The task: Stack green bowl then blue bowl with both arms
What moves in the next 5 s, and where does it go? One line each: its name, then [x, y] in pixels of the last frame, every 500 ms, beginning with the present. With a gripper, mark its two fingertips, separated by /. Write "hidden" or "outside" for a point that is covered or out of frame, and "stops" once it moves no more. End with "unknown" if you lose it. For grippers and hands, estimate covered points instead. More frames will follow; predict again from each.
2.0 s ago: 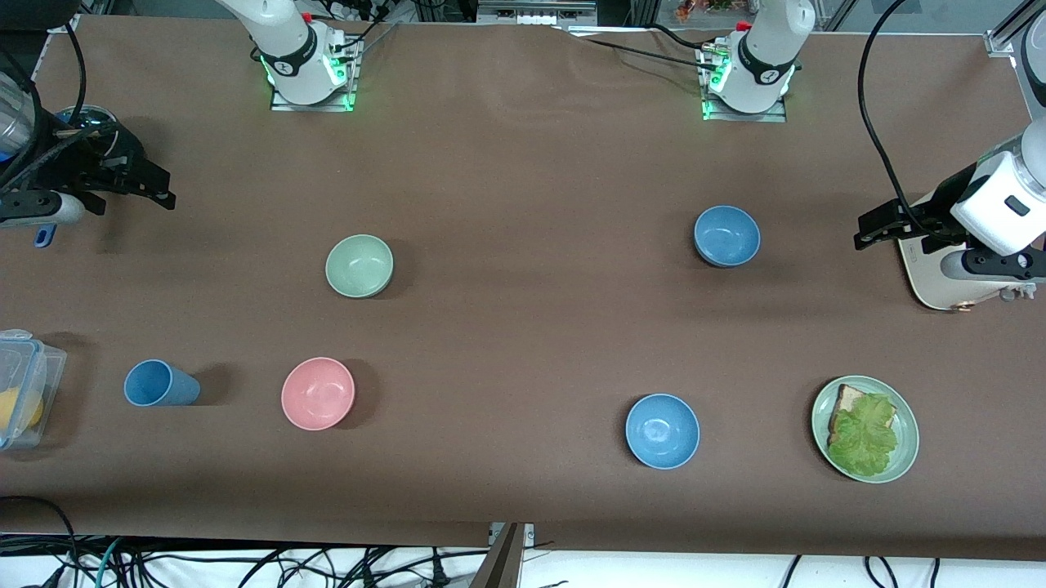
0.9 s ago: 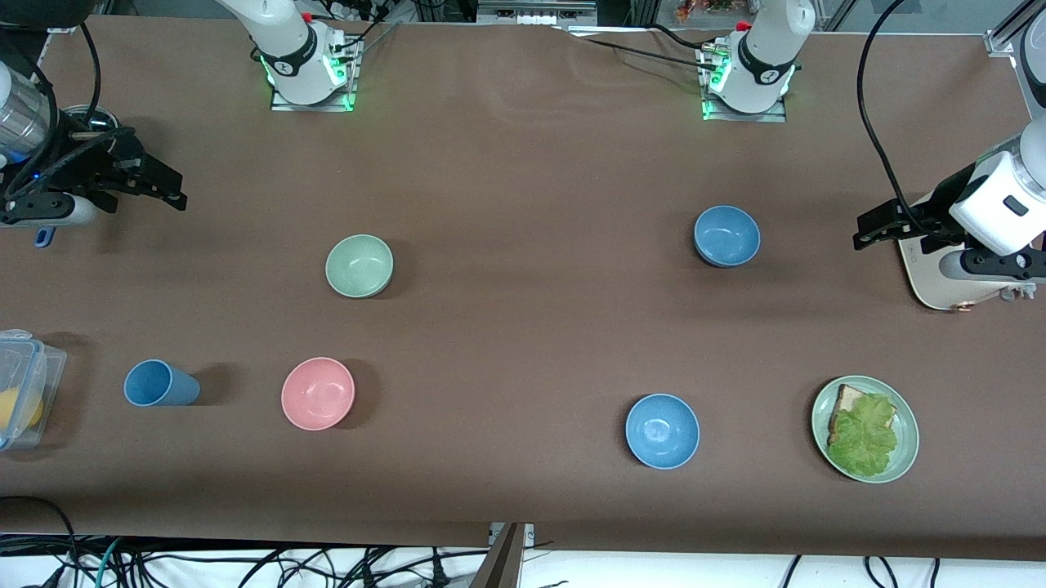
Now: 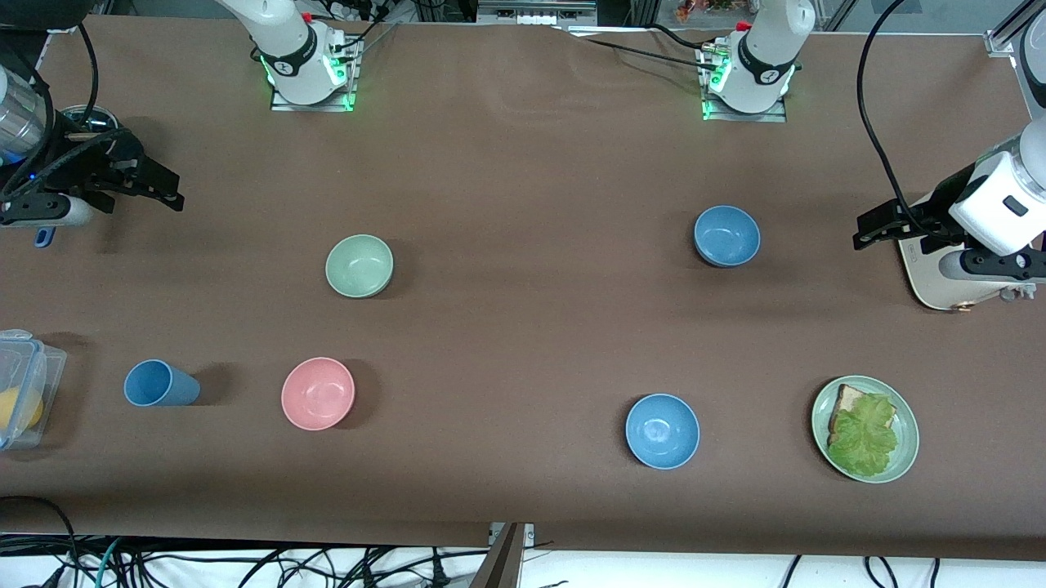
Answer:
green bowl: [360, 266] [360, 266] [360, 266] [360, 266] [360, 266] [359, 266] [356, 265] [371, 266] [438, 277] [536, 288] [561, 287]
robot's right gripper: [116, 207]/[179, 205] [114, 207]/[177, 206] [115, 212]/[177, 211] [166, 250]/[223, 248] [253, 272]/[302, 265] [297, 274]/[338, 268] [313, 272]/[336, 269] [333, 271]/[335, 271] [402, 281]/[405, 281] [510, 287]/[512, 288] [530, 281]/[538, 282]

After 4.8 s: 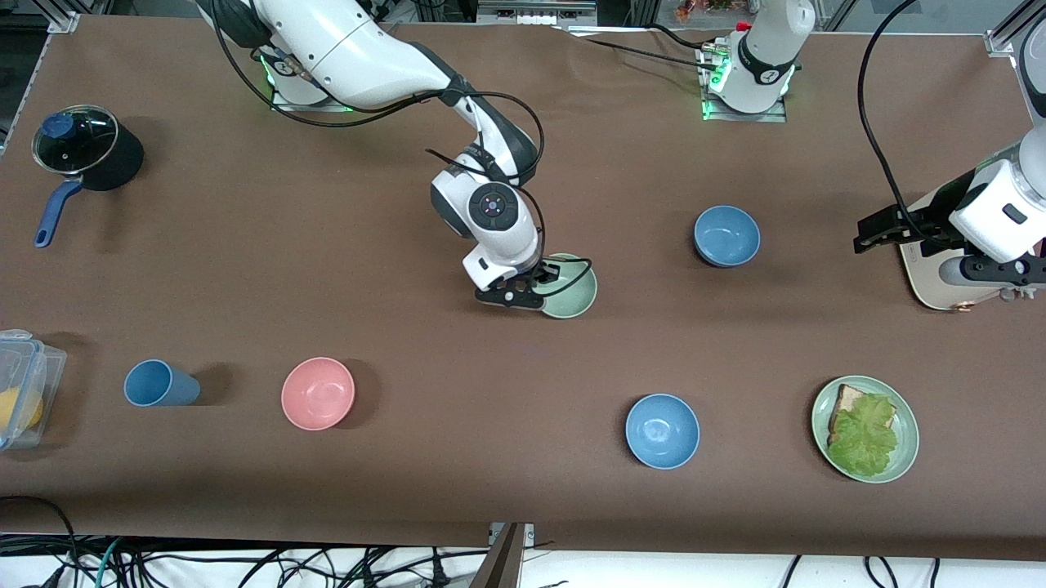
blue bowl: [726, 235] [726, 235] [726, 235] [726, 235] [726, 235] [726, 235] [726, 235] [723, 236] [712, 249] [660, 273] [585, 289]
robot's left gripper: [857, 248]/[918, 250] [851, 250]/[912, 253] [843, 256]/[901, 258] [803, 266]/[854, 267] [775, 255]/[819, 258] [754, 248]/[794, 251] [737, 239]/[774, 242] [743, 239]/[751, 239] [741, 249]/[743, 249] [692, 280]/[694, 280] [602, 291]/[604, 292]
robot's right gripper: [531, 281]/[535, 282] [487, 303]/[514, 308] [299, 317]/[352, 327] [158, 291]/[216, 294] [153, 241]/[213, 252] [115, 222]/[173, 236] [140, 218]/[196, 230] stops

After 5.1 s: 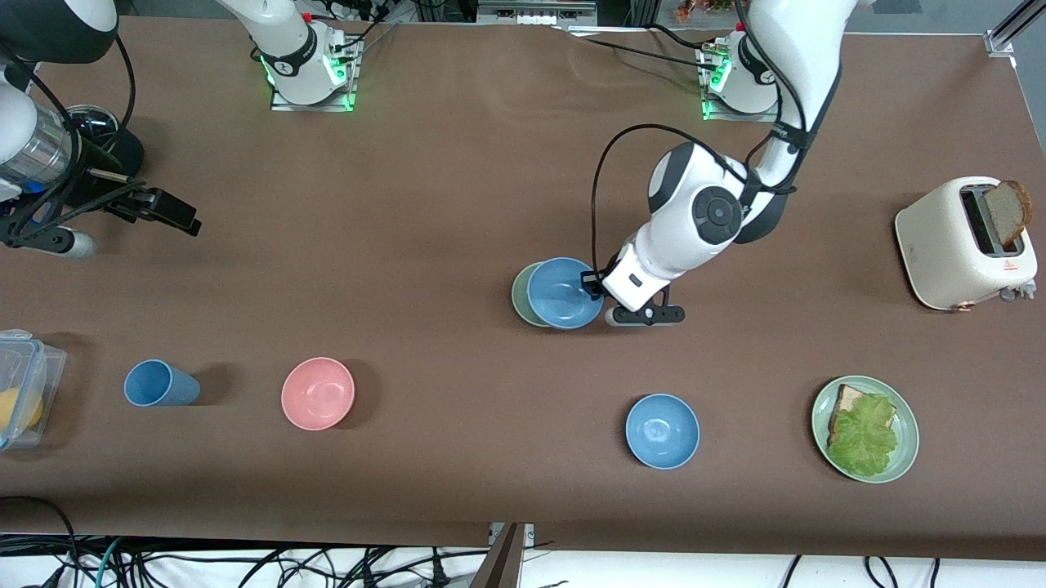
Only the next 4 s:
robot's left gripper: [594, 295]/[596, 295] [575, 298]/[577, 298] [578, 299]/[580, 299] [576, 297]/[580, 297] [561, 295]/[593, 296] [604, 296]/[655, 296] [772, 288]/[829, 289] [871, 268]/[934, 272] [865, 262]/[927, 266]

